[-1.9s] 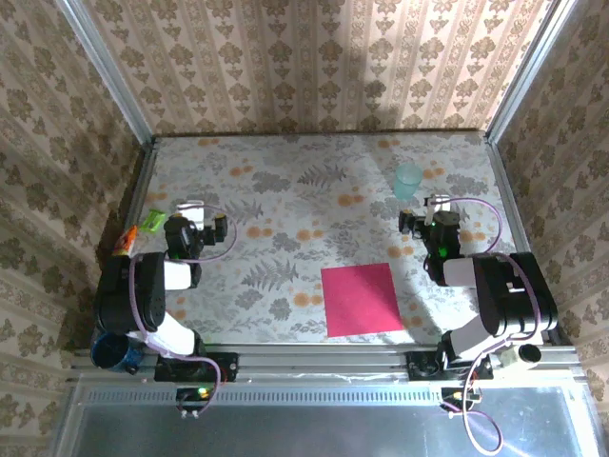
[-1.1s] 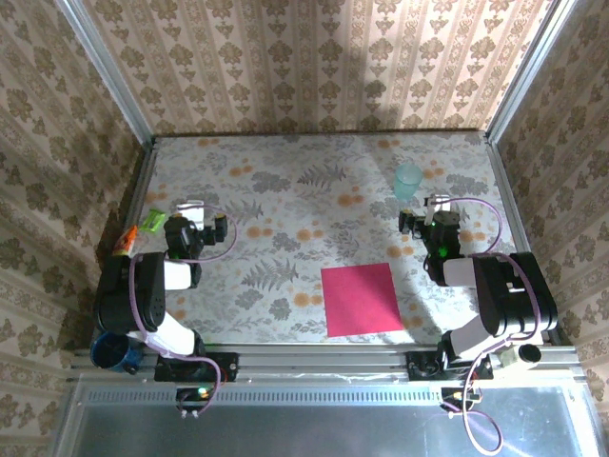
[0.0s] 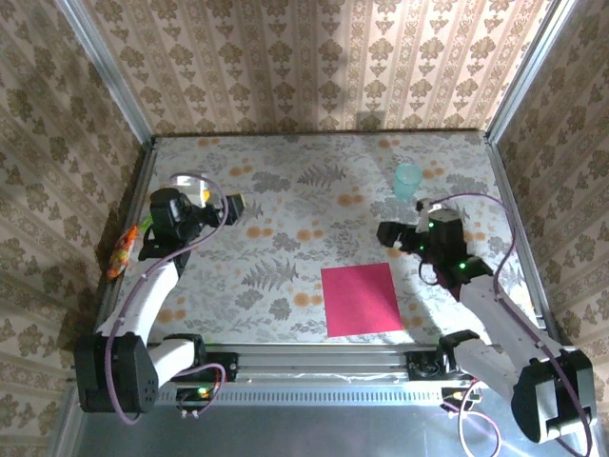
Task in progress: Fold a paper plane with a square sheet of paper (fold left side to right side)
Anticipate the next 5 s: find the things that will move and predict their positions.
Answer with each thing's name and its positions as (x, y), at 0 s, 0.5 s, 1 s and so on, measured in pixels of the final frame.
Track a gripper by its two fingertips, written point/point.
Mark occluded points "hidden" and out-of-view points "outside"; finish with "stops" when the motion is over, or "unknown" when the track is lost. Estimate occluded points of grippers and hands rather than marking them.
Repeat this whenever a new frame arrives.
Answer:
pink square paper: (361, 300) (361, 300) (349, 288) (337, 267) (335, 262) (335, 262) (335, 262) (336, 260) (340, 258) (353, 242) (337, 224)
robot's left gripper: (209, 193)/(239, 195) (252, 226)/(276, 242) (258, 230)/(280, 248) (257, 230)/(280, 248) (262, 231)/(285, 249) (303, 260)/(318, 273) (307, 268)/(321, 279) (310, 267)/(324, 278) (304, 264)/(320, 275) (248, 218)/(270, 222) (265, 207)/(275, 211)
robot's right gripper: (384, 225)/(414, 229) (342, 275)/(369, 274) (326, 278)/(354, 277) (311, 246)/(338, 246) (332, 222)/(360, 223) (336, 227)/(362, 224) (337, 234)/(363, 231) (335, 241)/(361, 237) (340, 248)/(350, 248) (354, 225)/(359, 226) (335, 202)/(338, 202)

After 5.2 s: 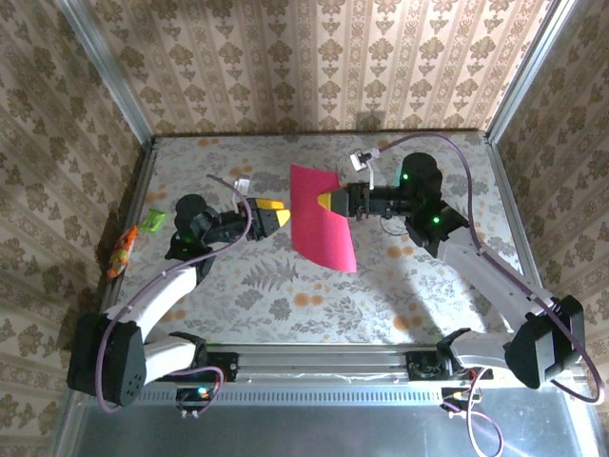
pink square paper: (322, 219) (317, 215) (320, 229) (317, 251) (312, 255) (314, 254) (318, 254) (326, 254) stops
robot's left gripper: (282, 205)/(288, 213) (295, 204)/(295, 208) (298, 215)/(298, 215) (294, 240)/(295, 240) (289, 244)/(290, 244) (288, 246)/(291, 246) (303, 235)/(313, 234) (321, 243)/(335, 241) (322, 243)/(327, 243) stops
robot's right gripper: (319, 197)/(320, 195) (324, 195)/(326, 194) (330, 204)/(338, 203) (344, 221)/(361, 225) (345, 244)/(348, 246) (342, 252)/(343, 252) (342, 252)/(343, 252) (342, 252)/(342, 252) (340, 251)/(341, 251) (339, 250)/(340, 251) (348, 245)/(352, 247)

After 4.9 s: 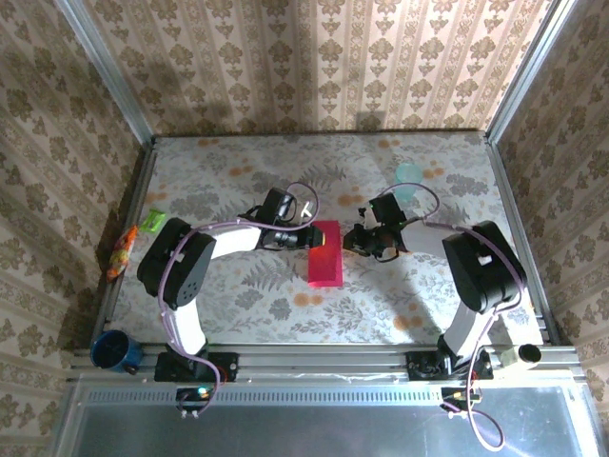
robot's left gripper: (320, 242)/(324, 242) (318, 243)/(322, 243) (317, 243)/(322, 242) (304, 236)/(318, 236) (309, 249)/(322, 249) (311, 252)/(321, 253) stops
robot's right gripper: (344, 246)/(347, 247) (336, 240)/(345, 245) (331, 248)/(333, 249) (335, 248)/(336, 248) (336, 251)/(337, 252) (345, 241)/(354, 245) (358, 243)/(367, 247) (358, 243)/(367, 247) (358, 243)/(367, 247) (357, 244)/(366, 249) (340, 250)/(343, 251)

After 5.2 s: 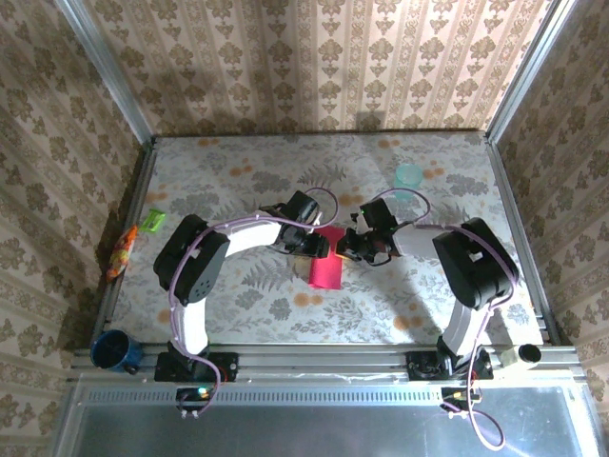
robot's left gripper: (310, 252)/(324, 254) (306, 250)/(322, 251) (316, 230)/(322, 230) (324, 255)/(325, 255) (315, 259)/(315, 259) (320, 251)/(320, 251) (324, 258)/(324, 258) (323, 260)/(323, 260) (323, 260)/(323, 260) (322, 264)/(322, 264) (319, 281)/(319, 281)
robot's right gripper: (337, 252)/(338, 252) (338, 254)/(339, 254) (338, 254)/(339, 254) (338, 254)/(339, 255) (339, 254)/(339, 255) (338, 254)/(339, 254) (338, 254)/(338, 254) (335, 252)/(336, 253) (324, 247)/(325, 247) stops

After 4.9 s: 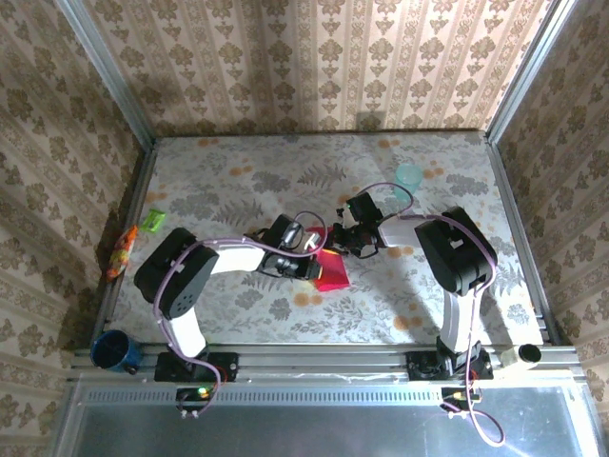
robot's left gripper: (319, 277)/(320, 277) (319, 292)/(319, 292) (307, 293)/(307, 293) (314, 257)/(314, 257) (324, 263)/(324, 263) (322, 264)/(322, 264) (322, 264)/(323, 264) (319, 252)/(319, 252) (326, 252)/(326, 252) (320, 257)/(320, 257) (316, 252)/(316, 252)
robot's right gripper: (326, 248)/(326, 248) (326, 249)/(327, 250) (327, 248)/(327, 248) (329, 248)/(329, 248) (328, 248)/(329, 248) (331, 244)/(331, 244) (331, 269)/(331, 270) (331, 274)/(332, 274) stops

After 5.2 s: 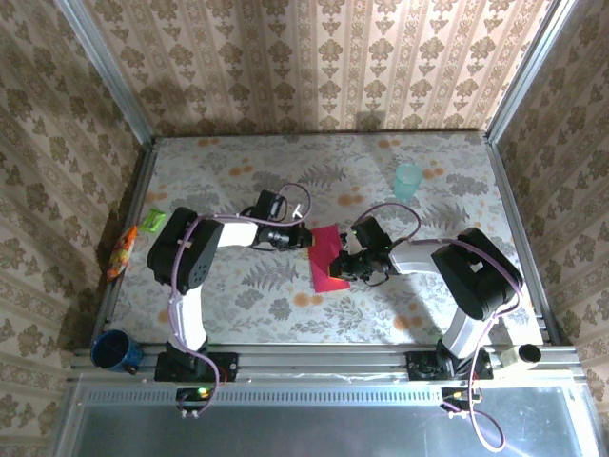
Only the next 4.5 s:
robot's left gripper: (313, 243)/(313, 243) (302, 223)/(302, 223) (298, 216)/(299, 216) (318, 248)/(318, 248) (317, 252)/(317, 252) (318, 253)/(318, 253) (318, 253)/(319, 253) (320, 253)/(320, 253) (320, 253)/(320, 253) (315, 243)/(321, 243)
robot's right gripper: (332, 275)/(333, 275) (332, 275)/(333, 275) (331, 273)/(331, 273) (329, 270)/(330, 271) (328, 268)/(330, 269) (346, 253)/(354, 257) (342, 270)/(350, 275) (338, 256)/(344, 260) (339, 245)/(344, 248) (344, 252)/(345, 252)

